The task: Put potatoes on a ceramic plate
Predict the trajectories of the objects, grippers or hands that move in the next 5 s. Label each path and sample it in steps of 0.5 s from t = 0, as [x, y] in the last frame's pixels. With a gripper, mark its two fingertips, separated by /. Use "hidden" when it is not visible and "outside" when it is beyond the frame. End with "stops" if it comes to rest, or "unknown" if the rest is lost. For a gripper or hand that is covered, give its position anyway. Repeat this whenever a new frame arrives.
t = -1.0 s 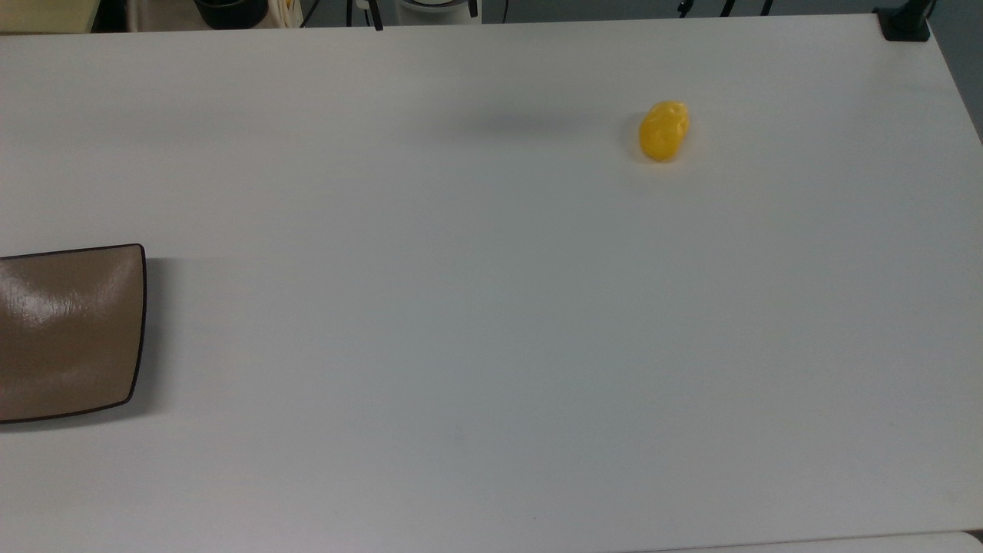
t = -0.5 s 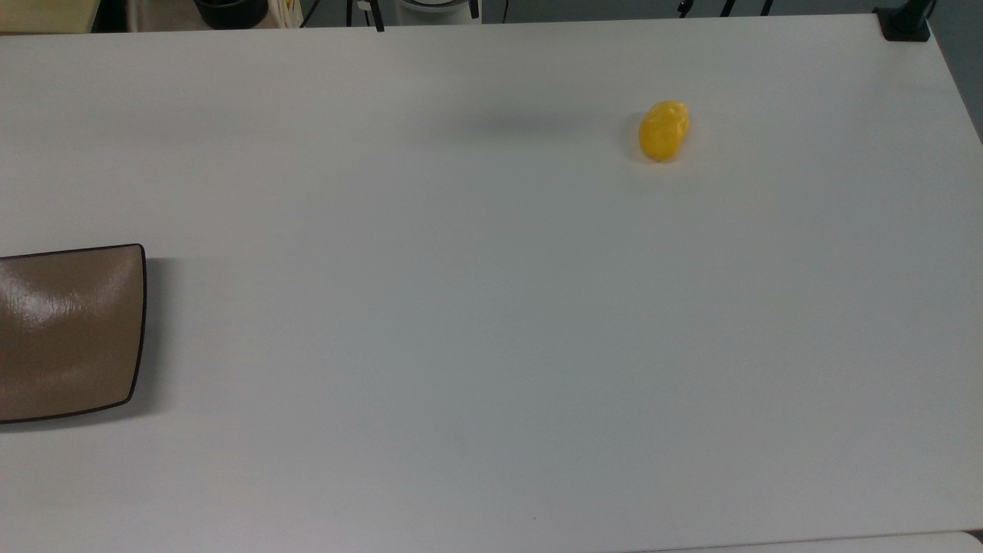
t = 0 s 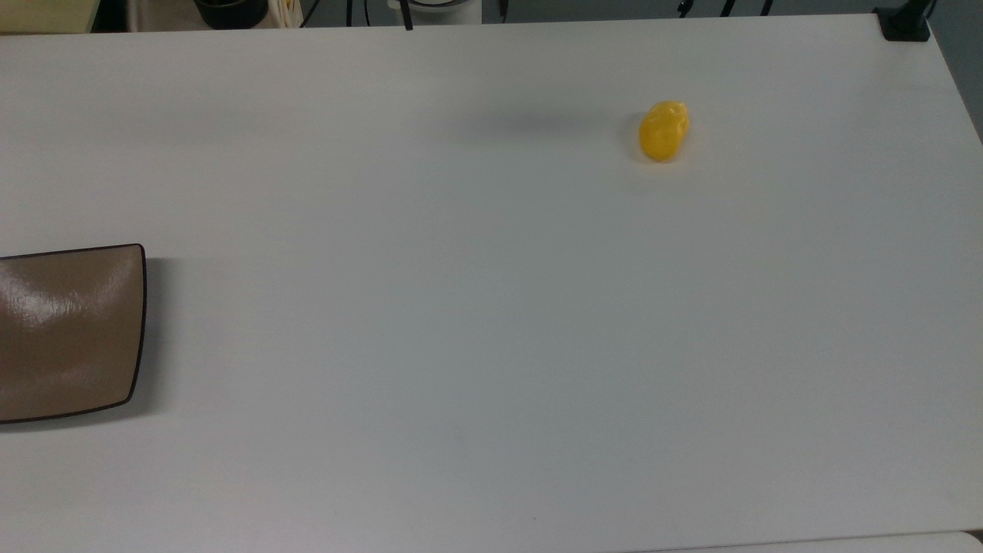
yellow potato: [664, 131] [664, 131] [664, 131] [664, 131] [664, 131] [664, 131] [664, 131] [663, 131] [660, 131] [656, 126] [628, 85]
gripper: [415, 23]/[500, 11] [492, 2]/outside outside [669, 19]/[743, 12] [678, 76]/[746, 69] [662, 102]/[726, 104] [634, 110]/[693, 118] [629, 119]/[687, 127] [631, 132]/[678, 138] [631, 132]/[670, 136] [605, 87]/[650, 93]

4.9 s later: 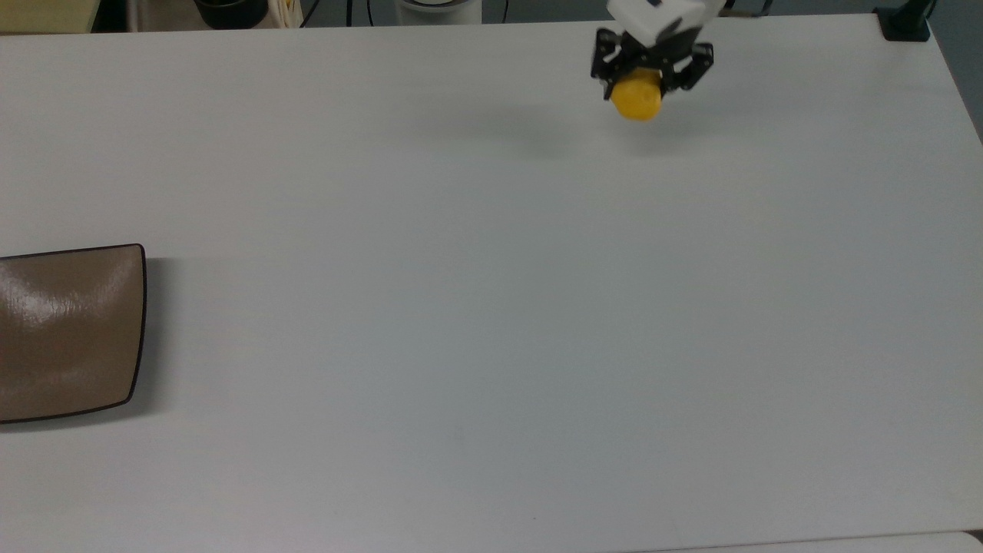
yellow potato: [637, 91] [562, 48] [458, 52] [320, 94] [189, 159] [74, 229] [57, 288] [48, 316] [28, 322] [60, 337] [55, 341]
gripper: [611, 95]/[654, 102] [533, 52]/[583, 56] [429, 63]/[482, 62] [298, 105]/[353, 102] [171, 172]/[229, 176] [49, 241]/[108, 254] [33, 297]/[88, 311] [6, 315]/[70, 334] outside/[70, 319] [67, 121]/[161, 135] outside

